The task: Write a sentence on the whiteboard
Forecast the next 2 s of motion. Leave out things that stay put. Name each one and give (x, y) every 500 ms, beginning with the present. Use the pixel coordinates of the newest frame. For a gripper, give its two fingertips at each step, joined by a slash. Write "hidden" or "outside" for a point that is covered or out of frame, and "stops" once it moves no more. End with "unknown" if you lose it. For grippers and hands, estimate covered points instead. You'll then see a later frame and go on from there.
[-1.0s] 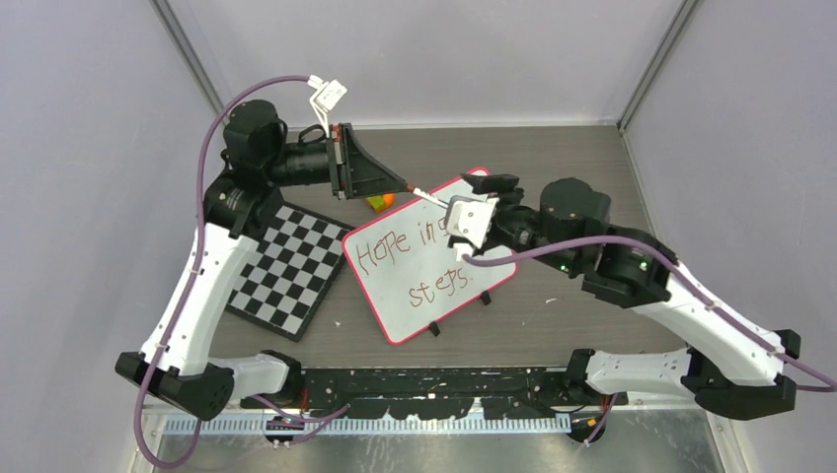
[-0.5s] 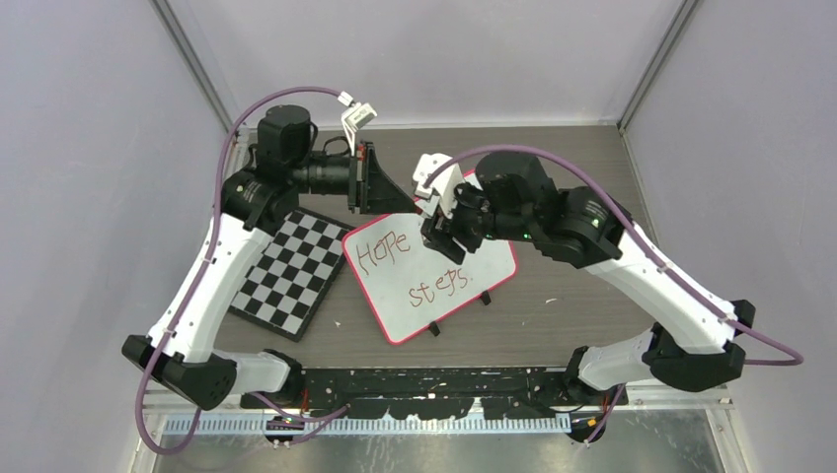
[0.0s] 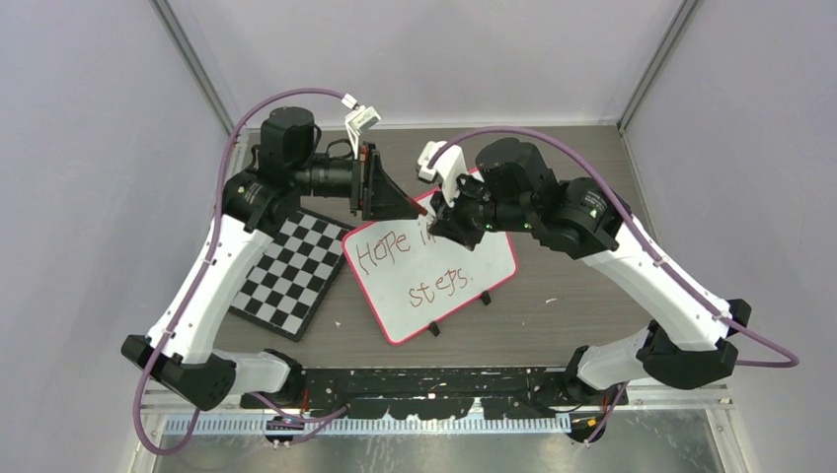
white marker with red cap: (439, 222) (536, 157) (598, 188) (589, 195) (590, 199)
robot's left gripper: (414, 204)/(418, 211) (368, 156)/(386, 163) (340, 178)/(369, 188) (327, 204)/(358, 213) (316, 202)/(347, 208)
robot's right gripper: (434, 225)/(435, 223) (534, 159)/(537, 158) (594, 194)/(597, 194) (587, 201)/(590, 201) (580, 202)/(595, 202)

